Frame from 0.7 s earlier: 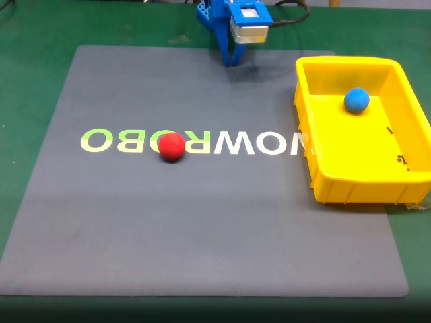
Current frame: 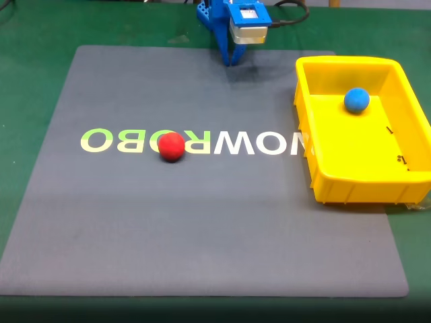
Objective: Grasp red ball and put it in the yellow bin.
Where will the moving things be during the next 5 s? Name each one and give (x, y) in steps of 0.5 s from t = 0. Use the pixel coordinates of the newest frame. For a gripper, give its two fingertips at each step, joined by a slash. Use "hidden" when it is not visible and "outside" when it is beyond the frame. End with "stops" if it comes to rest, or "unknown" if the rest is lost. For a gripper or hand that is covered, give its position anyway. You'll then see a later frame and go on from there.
red ball: (171, 146) (171, 146) (171, 146) (171, 146) (171, 146) (171, 146) (171, 146) (164, 145) (159, 144) (176, 105) (265, 72)
blue gripper: (227, 65)/(234, 65) (226, 66)/(252, 62) (219, 65)/(263, 59) (189, 58)/(247, 58) (152, 90)/(218, 93) (139, 125)/(204, 131) (141, 148)/(203, 154) (147, 156)/(182, 160) (146, 157)/(170, 161) (161, 118)/(188, 123) (255, 87)/(280, 87)

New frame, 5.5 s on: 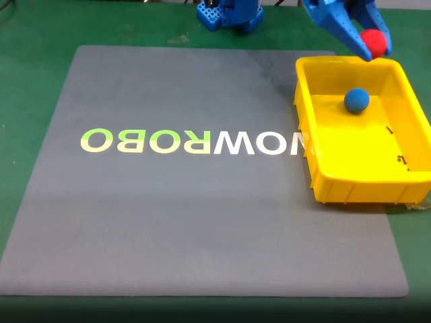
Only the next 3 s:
red ball: (372, 44) (357, 97) (370, 145) (381, 125) (383, 116) stops
blue gripper: (369, 60)/(389, 53) (370, 59)/(404, 45) (365, 60)/(407, 40) (324, 23)/(362, 14) (257, 36)/(271, 33) (236, 62)/(241, 61) (232, 65)/(238, 64)

